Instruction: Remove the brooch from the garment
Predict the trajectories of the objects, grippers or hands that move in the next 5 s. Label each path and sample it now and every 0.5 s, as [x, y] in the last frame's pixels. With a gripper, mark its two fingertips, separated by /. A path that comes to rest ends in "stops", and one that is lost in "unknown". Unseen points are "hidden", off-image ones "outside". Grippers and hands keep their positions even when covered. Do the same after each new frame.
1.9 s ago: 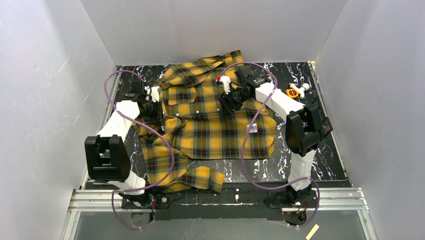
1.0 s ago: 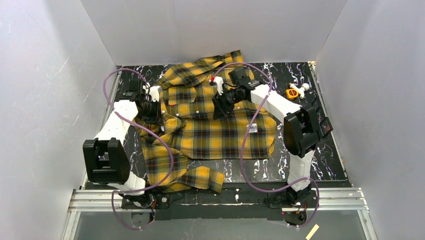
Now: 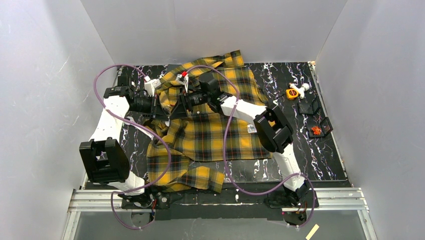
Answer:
round white brooch: [167, 123] [168, 122] [168, 122] [167, 122] [167, 122] [166, 122] [160, 123] hidden hidden hidden [182, 88]
robot's left gripper: [169, 119]/[169, 119] [169, 118]/[169, 118] [169, 117]/[170, 117] [169, 118]/[169, 118] [168, 119]/[169, 119] [168, 119]/[168, 118] [159, 120]/[159, 120] [152, 123]/[153, 123] [143, 119]/[143, 119] [162, 94]/[163, 94] [178, 85]/[178, 85]
robot's right gripper: [170, 118]/[171, 112] [170, 119]/[171, 117] [169, 118]/[170, 117] [169, 119]/[169, 119] [169, 121]/[169, 120] [171, 126]/[171, 122] [176, 124]/[177, 120] [177, 124]/[178, 120] [180, 123]/[181, 119] [187, 108]/[188, 103] [187, 96]/[188, 91]

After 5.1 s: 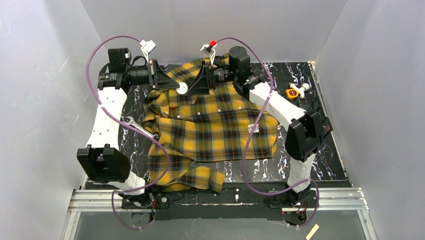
round white brooch: [182, 88] [185, 92] [188, 96] [188, 97] stops
robot's left gripper: [180, 85]/[180, 85] [185, 90]/[185, 90] [186, 91]/[186, 91] [186, 92]/[187, 92] [187, 92]/[187, 92] [188, 92]/[188, 92] stops

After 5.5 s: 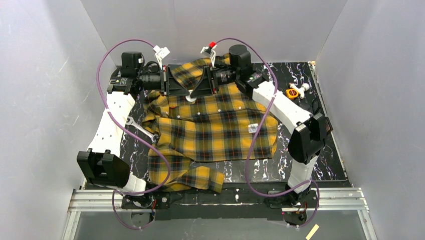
round white brooch: [191, 97] [191, 97] [190, 97] [190, 97] [190, 96] [192, 97] [192, 97] [201, 94] [236, 90] [277, 92] hidden
robot's left gripper: [190, 93]/[190, 93] [190, 92]/[190, 92] [190, 92]/[190, 92] [189, 91]/[189, 91] [190, 91]/[190, 91] [190, 92]/[191, 92] [190, 92]/[191, 92] [186, 90]/[193, 91] [174, 90]/[187, 90] [168, 93]/[184, 90] [167, 95]/[183, 92]
robot's right gripper: [189, 96]/[190, 95] [190, 96]/[190, 95] [190, 95]/[190, 95] [189, 93]/[189, 93] [189, 94]/[190, 91] [193, 90]/[193, 89] [193, 91]/[193, 91] [200, 92]/[200, 92] [262, 85]/[262, 85] [293, 98]/[293, 98] [301, 99]/[301, 99]

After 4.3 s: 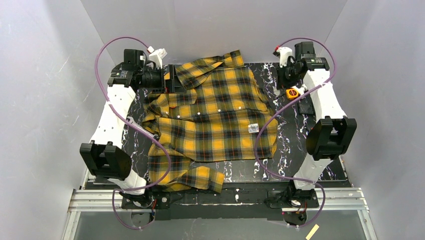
round white brooch: [277, 92] hidden hidden hidden hidden hidden [307, 109] [307, 109] hidden hidden hidden
robot's left gripper: [172, 91]/[186, 90] [168, 93]/[183, 91] [167, 95]/[183, 92] [167, 95]/[183, 92] [167, 94]/[183, 92] [167, 94]/[183, 92] [167, 93]/[183, 91] [166, 94]/[182, 93] [145, 96]/[157, 94] [148, 89]/[157, 91] [157, 90]/[159, 91]
robot's right gripper: [277, 88]/[277, 88] [297, 97]/[297, 97] [302, 99]/[302, 99] [311, 100]/[311, 100] [311, 104]/[311, 104] [310, 105]/[310, 105] [305, 108]/[307, 107] [295, 103]/[304, 99] [267, 99]/[279, 91] [255, 103]/[264, 94] [256, 119]/[264, 112]

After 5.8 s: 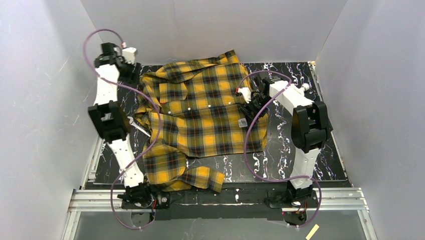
robot's left gripper: [128, 81]/[139, 84] [124, 119]/[133, 119] [130, 115]/[136, 115] [138, 113]/[138, 113] [112, 94]/[112, 94] [109, 98]/[121, 101] [128, 127]/[135, 125] [129, 130]/[139, 127] [146, 126]/[151, 125] [141, 125]/[148, 123] [136, 125]/[142, 123]
robot's right gripper: [248, 128]/[254, 121] [248, 128]/[254, 121] [249, 128]/[254, 121] [249, 131]/[254, 125] [252, 134]/[256, 128] [244, 132]/[249, 125] [223, 141]/[224, 132] [209, 164]/[206, 153] [205, 157]/[204, 146] [208, 151]/[208, 142] [212, 156]/[212, 147]

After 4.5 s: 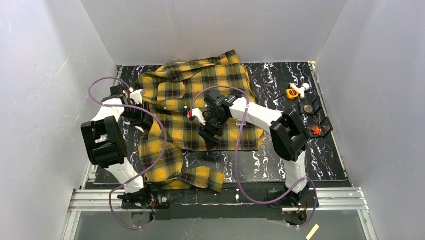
robot's left gripper: [146, 125]/[154, 124] [134, 124]/[139, 123] [138, 123]/[142, 121] [128, 121]/[128, 121] [115, 131]/[116, 131] [116, 131]/[116, 131] [117, 131]/[118, 131] [117, 131]/[117, 131] [115, 132]/[115, 132] [113, 133]/[122, 133] [116, 99]/[134, 103]
robot's right gripper: [207, 150]/[208, 141] [210, 155]/[211, 146] [213, 158]/[213, 148] [215, 162]/[214, 152] [218, 178]/[214, 167] [218, 179]/[215, 167] [219, 175]/[219, 175] [235, 161]/[235, 161] [256, 164]/[256, 164] [256, 165]/[254, 153] [242, 123]/[246, 107]

